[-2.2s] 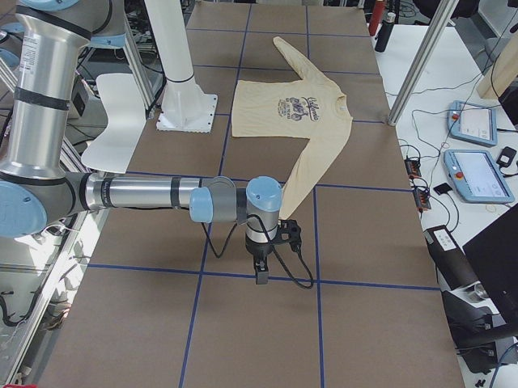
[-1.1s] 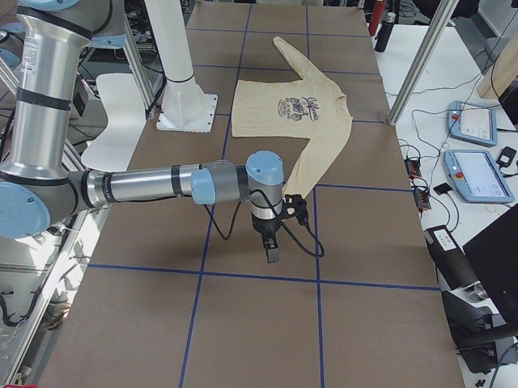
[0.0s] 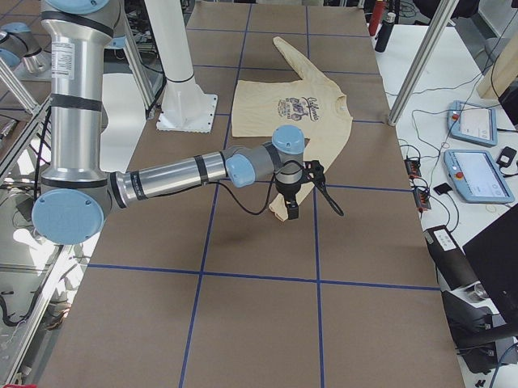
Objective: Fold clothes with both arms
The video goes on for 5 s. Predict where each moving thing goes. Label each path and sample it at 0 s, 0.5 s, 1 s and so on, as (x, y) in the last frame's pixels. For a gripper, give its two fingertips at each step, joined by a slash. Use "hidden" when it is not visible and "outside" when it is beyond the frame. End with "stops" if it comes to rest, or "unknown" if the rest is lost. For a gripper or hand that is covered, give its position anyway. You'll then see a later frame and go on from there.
cream long-sleeve printed shirt: (299, 118) (299, 118) (299, 118) (299, 118) (300, 118) (300, 117) (300, 116) (299, 113) (299, 110) (297, 107) (296, 104)
robot's right gripper: (285, 196)/(291, 218) (286, 188)/(288, 208) (287, 201)/(287, 218) (286, 207)/(286, 222) (285, 211)/(284, 221) (284, 214)/(284, 217) (290, 196)/(290, 196) (308, 143)/(308, 143) (317, 98)/(317, 98) (324, 66)/(324, 66) (315, 51)/(315, 51)

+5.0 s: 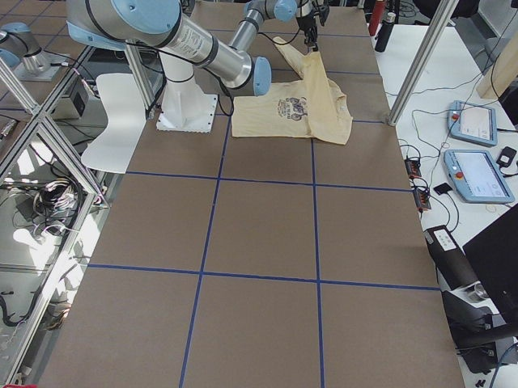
robot's left gripper: outside outside outside (307, 5)/(299, 10) (293, 14)/(285, 21) (288, 20)/(280, 27) (288, 26)/(280, 33) (282, 31)/(277, 36) (280, 33)/(275, 37) (281, 35)/(276, 39) (281, 37)/(277, 40)
robot's right gripper: (316, 51)/(316, 51) (317, 40)/(316, 44) (320, 30)/(315, 43) (315, 48)/(311, 60) (309, 82)/(308, 95) (302, 116)/(306, 132) (298, 146)/(303, 164) (297, 150)/(302, 168) stops

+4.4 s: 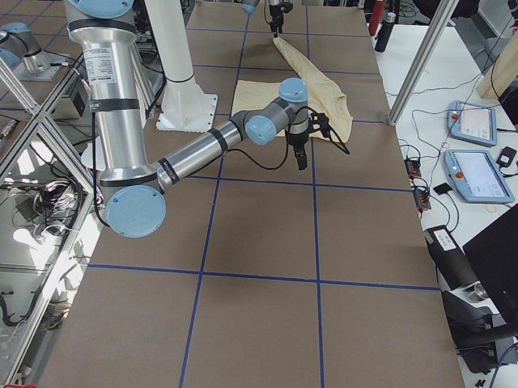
robot's left gripper: (280, 34)/(276, 38) (281, 36)/(277, 40) (280, 39)/(276, 42) (278, 40)/(277, 42) (278, 41)/(277, 42) (287, 42)/(287, 42) (303, 45)/(303, 46) (305, 72)/(305, 72) (301, 104)/(301, 105) (300, 104)/(299, 112) (296, 94)/(294, 104)

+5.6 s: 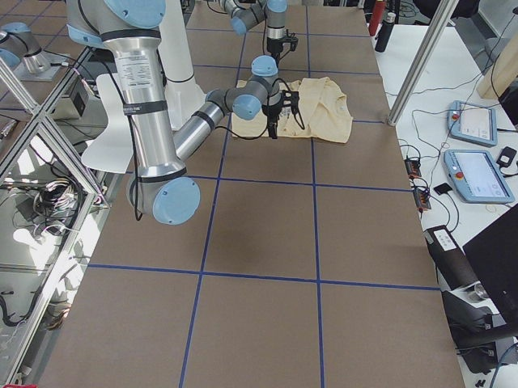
robot's left gripper: (277, 74)/(273, 81) (261, 69)/(257, 77) (247, 76)/(245, 83) (243, 80)/(243, 85) (242, 80)/(242, 85) stops
robot's right gripper: (279, 121)/(277, 139) (252, 116)/(247, 132) (239, 118)/(234, 133) (238, 118)/(233, 133) (238, 118)/(233, 133) (237, 118)/(232, 133) (236, 119)/(232, 133) (235, 119)/(231, 133) (233, 122)/(229, 136) (233, 126)/(232, 133) (237, 130)/(236, 135)

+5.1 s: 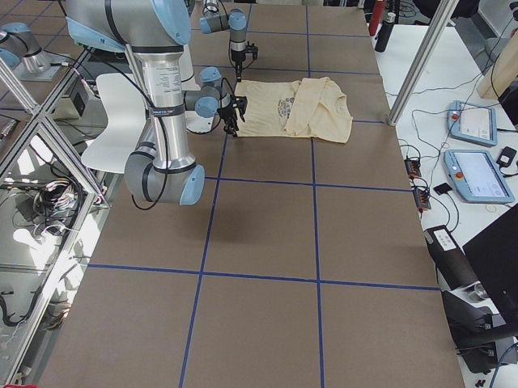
cream long-sleeve printed shirt: (293, 110) (293, 110) (291, 109) (287, 106) (263, 105) (257, 106) (263, 108) (267, 109) stops
robot's left gripper: (239, 82)/(239, 82) (239, 82)/(239, 82) (239, 82)/(239, 82) (231, 70)/(231, 70) (208, 47)/(208, 47) (214, 53)/(214, 53) (245, 59)/(245, 59) (264, 65)/(264, 65) (276, 74)/(276, 74) (281, 77)/(281, 77) (282, 77)/(282, 77)
robot's right gripper: (237, 131)/(236, 136) (237, 133)/(236, 138) (236, 133)/(236, 133) (234, 122)/(234, 122) (209, 105)/(209, 105) (218, 103)/(218, 103) (254, 104)/(254, 104) (274, 107)/(274, 107) (285, 122)/(285, 122) (290, 127)/(290, 127) (291, 129)/(291, 129)

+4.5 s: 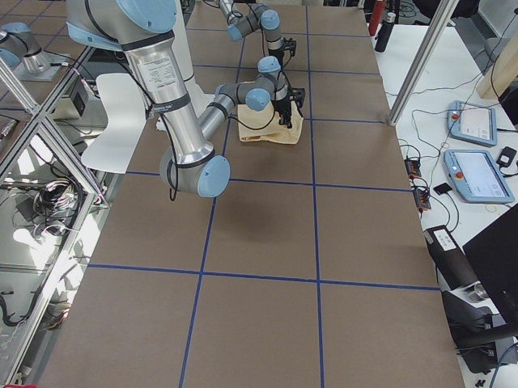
cream long-sleeve printed shirt: (270, 112) (270, 112) (270, 112) (270, 112) (270, 112) (270, 112) (270, 112) (270, 112) (270, 112) (271, 107) (289, 100)
robot's left gripper: (281, 77)/(281, 78) (282, 77)/(282, 77) (284, 74)/(283, 76) (279, 63)/(275, 73) (261, 66)/(258, 74) (247, 76)/(245, 83) (244, 81)/(242, 86) (243, 85)/(241, 89) (243, 86)/(243, 86) (260, 76)/(260, 77) (304, 72)/(303, 72)
robot's right gripper: (290, 127)/(290, 127) (291, 130)/(291, 130) (293, 125)/(291, 132) (296, 118)/(293, 133) (300, 126)/(299, 141) stops

